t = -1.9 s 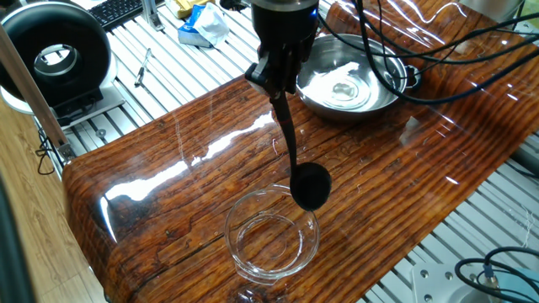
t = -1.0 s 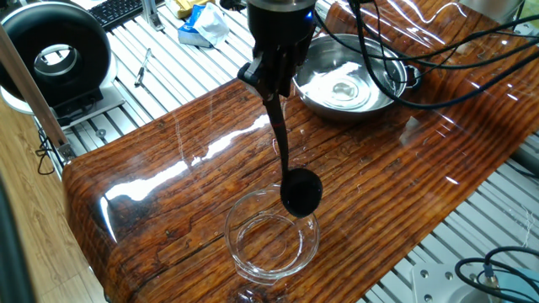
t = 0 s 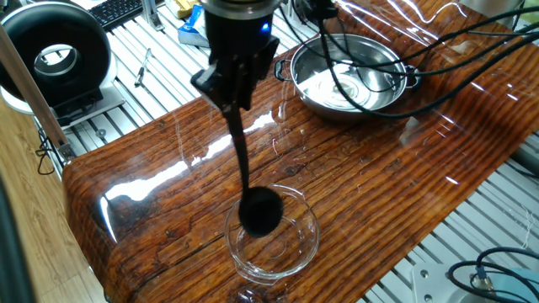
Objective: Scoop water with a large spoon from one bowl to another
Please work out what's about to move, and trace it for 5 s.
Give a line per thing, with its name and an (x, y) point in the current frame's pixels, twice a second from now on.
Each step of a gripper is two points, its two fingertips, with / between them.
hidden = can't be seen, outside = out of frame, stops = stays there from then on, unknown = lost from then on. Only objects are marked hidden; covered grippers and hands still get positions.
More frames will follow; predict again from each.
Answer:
black ladle: (247, 172) (232, 177) (234, 175) (235, 178) (236, 178) (237, 178) (234, 177) (234, 173) (238, 167) stops
gripper: (237, 112)/(237, 112) (224, 116)/(224, 115) (228, 112)/(229, 111) (232, 113)/(233, 112) (238, 115)/(238, 114) (242, 115)/(243, 115) (240, 114)/(240, 114) (242, 110)/(242, 110) (248, 106)/(248, 106) stops

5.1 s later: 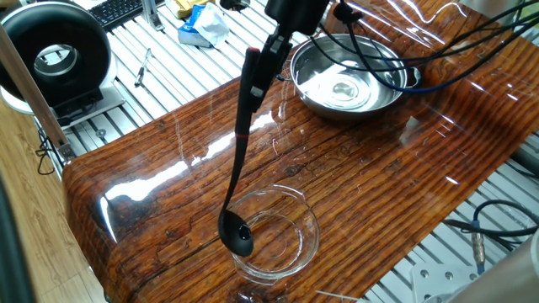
black ladle: (239, 164) (247, 159) (256, 152) (266, 144) (280, 132) (312, 113) (327, 110) (323, 119) (316, 122) (310, 123) (305, 125)
gripper: (251, 106)/(251, 106) (255, 106)/(255, 106) (258, 101)/(258, 101) (264, 92)/(264, 92) (275, 80)/(275, 79) (303, 66)/(304, 66) (320, 69)/(320, 69) (318, 79)/(318, 79) (311, 83)/(311, 83) (295, 83)/(296, 82) (278, 84)/(278, 84)

